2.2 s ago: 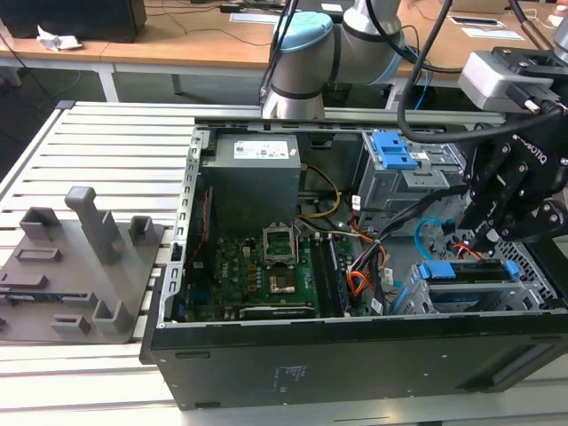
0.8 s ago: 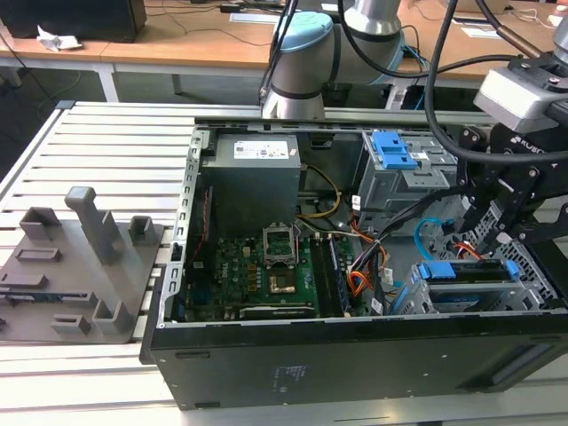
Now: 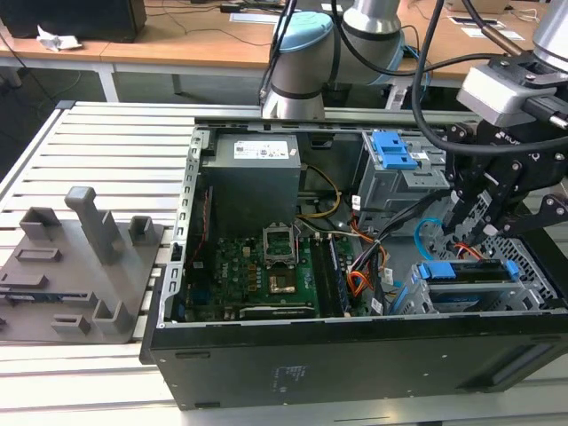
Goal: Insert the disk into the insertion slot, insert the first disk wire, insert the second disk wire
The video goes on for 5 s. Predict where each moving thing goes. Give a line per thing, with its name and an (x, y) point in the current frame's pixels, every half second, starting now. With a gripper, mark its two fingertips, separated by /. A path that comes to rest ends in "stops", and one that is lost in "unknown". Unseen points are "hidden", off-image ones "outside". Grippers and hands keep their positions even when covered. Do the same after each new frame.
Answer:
blue SATA data cable: (431, 235) (431, 235) (431, 235) (431, 235) (431, 235) (430, 235) (429, 235) (432, 238) (436, 242) (439, 245) (441, 247)
gripper: (455, 220)/(472, 238) (452, 224)/(469, 242) (449, 221)/(467, 238) (447, 216)/(464, 233) (440, 217)/(456, 234) (438, 220)/(454, 236) (444, 226)/(448, 230) (448, 235)/(452, 239) (454, 247)/(459, 252) (464, 254)/(468, 258) (466, 254)/(470, 259)

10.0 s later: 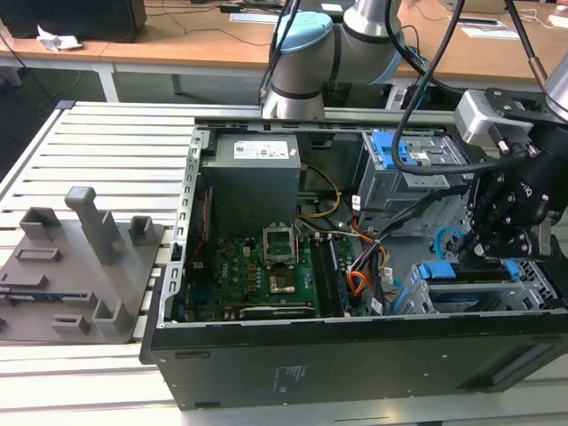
gripper: (465, 252)/(467, 257) (471, 253)/(473, 258) (469, 254)/(471, 259) (469, 255)/(471, 260) (468, 257)/(470, 262) (468, 258)/(470, 263) (467, 255)/(471, 266) (477, 244)/(479, 249) (481, 242)/(482, 242) (464, 242)/(464, 242) (461, 242)/(461, 242)

